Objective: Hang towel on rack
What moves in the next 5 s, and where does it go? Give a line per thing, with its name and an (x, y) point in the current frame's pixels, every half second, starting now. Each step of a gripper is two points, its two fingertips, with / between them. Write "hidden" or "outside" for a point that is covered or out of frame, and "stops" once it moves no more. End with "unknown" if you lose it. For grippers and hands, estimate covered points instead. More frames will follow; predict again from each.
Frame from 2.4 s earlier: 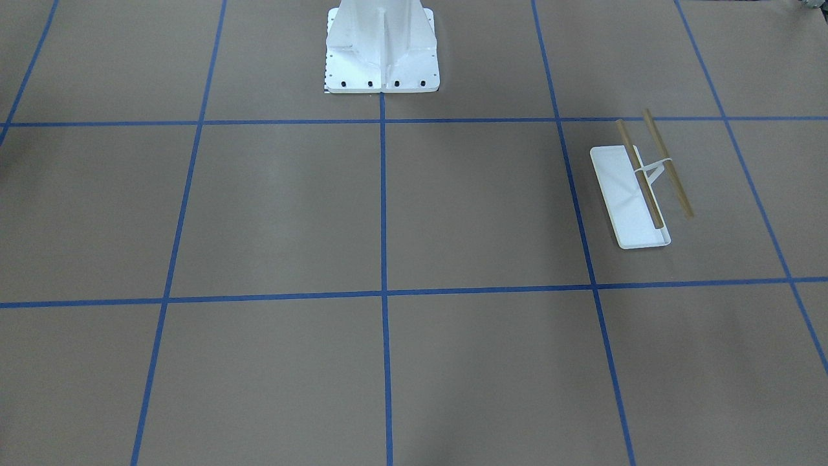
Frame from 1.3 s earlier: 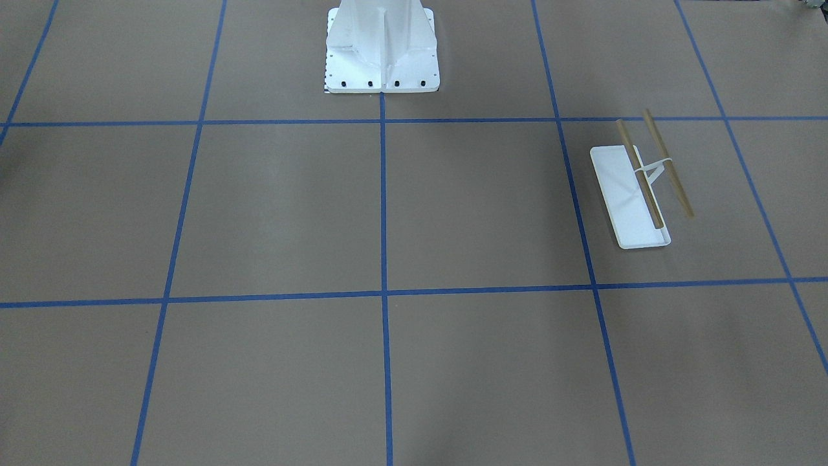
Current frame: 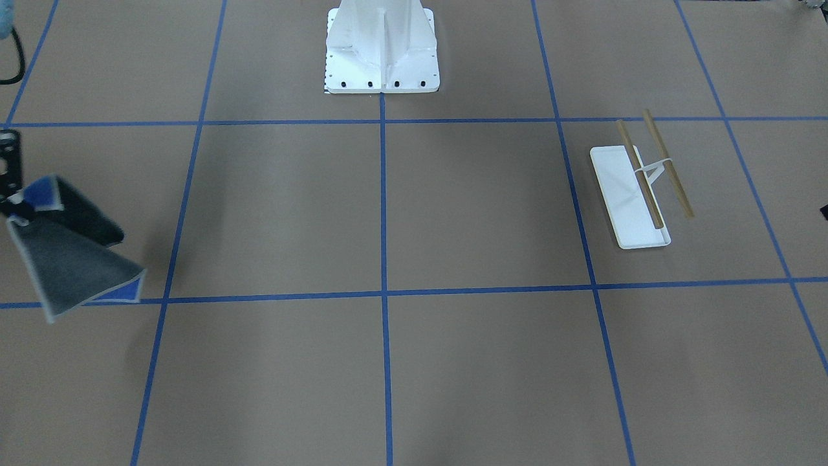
blue and gray towel: (72, 249) (144, 233) (215, 217) (286, 201) (292, 199) (292, 198) (308, 204) (351, 220) (425, 213) (514, 196) (603, 178)
robot's left gripper: outside/(820, 219) (663, 239)/(620, 248) (512, 222)/(465, 232) (383, 201)/(333, 208) (342, 185)/(288, 191) (333, 189)/(281, 195) (307, 194)/(303, 194) (321, 195)/(320, 195) (422, 170)/(421, 170) (532, 162)/(531, 163) (631, 158)/(630, 158)
robot's right gripper: (33, 217)/(29, 218) (209, 156)/(207, 158) (270, 148)/(268, 149) (287, 152)/(285, 153) (292, 151)/(289, 152) (292, 150)/(290, 151) (292, 151)/(290, 152) (281, 148)/(253, 161) (210, 164)/(142, 188) (107, 192)/(32, 221) (45, 202)/outside

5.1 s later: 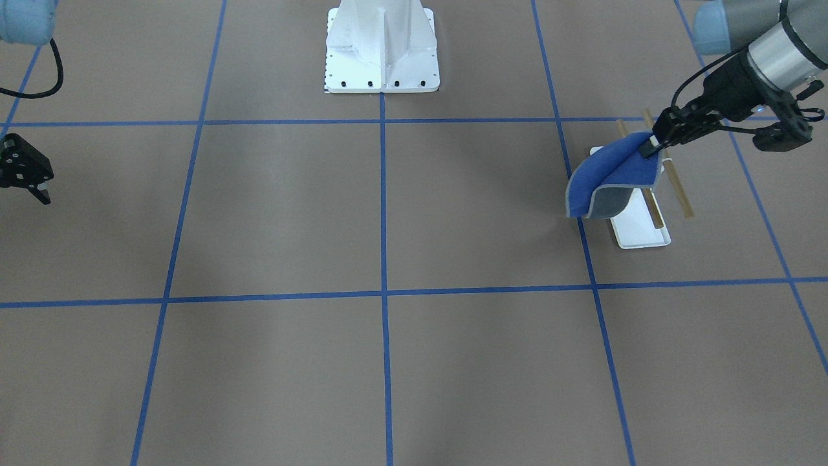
blue and gray towel: (613, 176) (636, 167) (652, 161) stops
robot's left gripper: (641, 156)/(641, 156) (698, 144)/(697, 144) (716, 147)/(716, 147) (724, 152)/(723, 152) (764, 155)/(735, 153) (820, 173)/(783, 174) outside/(804, 190) outside/(819, 191) outside outside outside
robot's right gripper: (43, 202)/outside (27, 199)/outside (22, 198)/outside (19, 198)/outside (5, 197)/outside outside outside outside outside stops

